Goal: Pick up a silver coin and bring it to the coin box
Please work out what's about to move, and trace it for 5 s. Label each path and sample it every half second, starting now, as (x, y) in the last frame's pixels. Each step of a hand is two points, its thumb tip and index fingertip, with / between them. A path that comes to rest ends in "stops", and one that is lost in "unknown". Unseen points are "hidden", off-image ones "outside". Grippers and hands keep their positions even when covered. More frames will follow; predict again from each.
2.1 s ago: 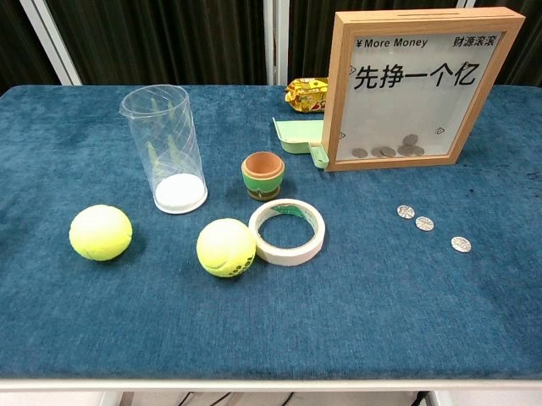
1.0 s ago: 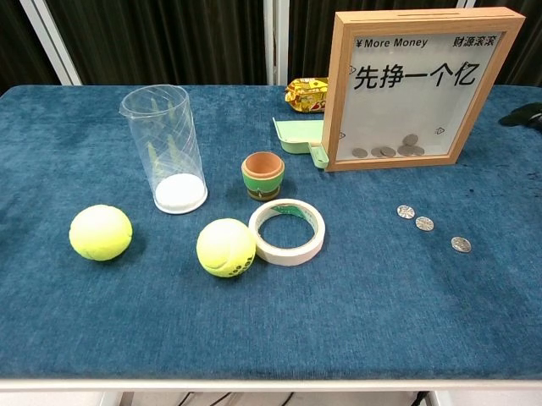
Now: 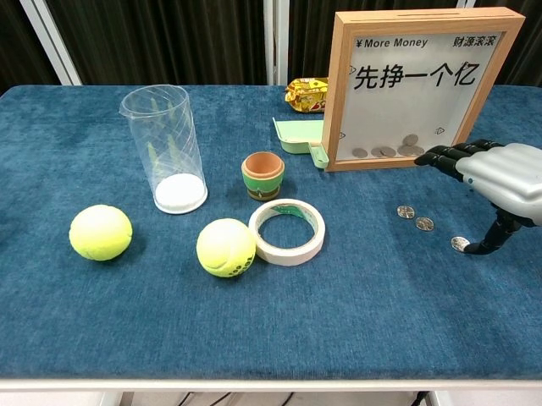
silver coin: (461, 244) (461, 244) (461, 244) (461, 244) (461, 244) (460, 243) (467, 248) (471, 251) (469, 251) (468, 250) (466, 242)
five-fingered robot hand: (466, 250)/(415, 162) (463, 251)/(414, 166) (464, 252)/(416, 173) (463, 252)/(425, 192) (462, 252)/(439, 217) (464, 252)/(450, 231) (466, 254)/(467, 242) (466, 255)/(478, 245) (465, 254)/(471, 242) (464, 254)/(458, 238) (465, 245)/(463, 239)

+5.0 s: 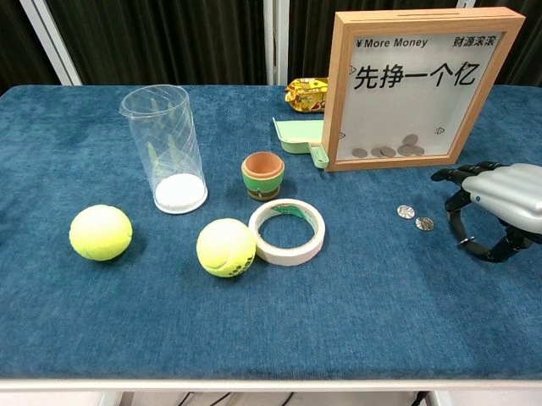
silver coin: (466, 242) (466, 237) (474, 178) hidden hidden hidden hidden hidden (438, 8) (426, 36) (400, 100)
five-fingered robot hand: (465, 245)/(463, 239) (465, 240)/(464, 235) (473, 182)/(470, 176) outside outside outside outside outside (442, 6)/(434, 5) (442, 7)/(433, 5) (444, 7)/(429, 0)

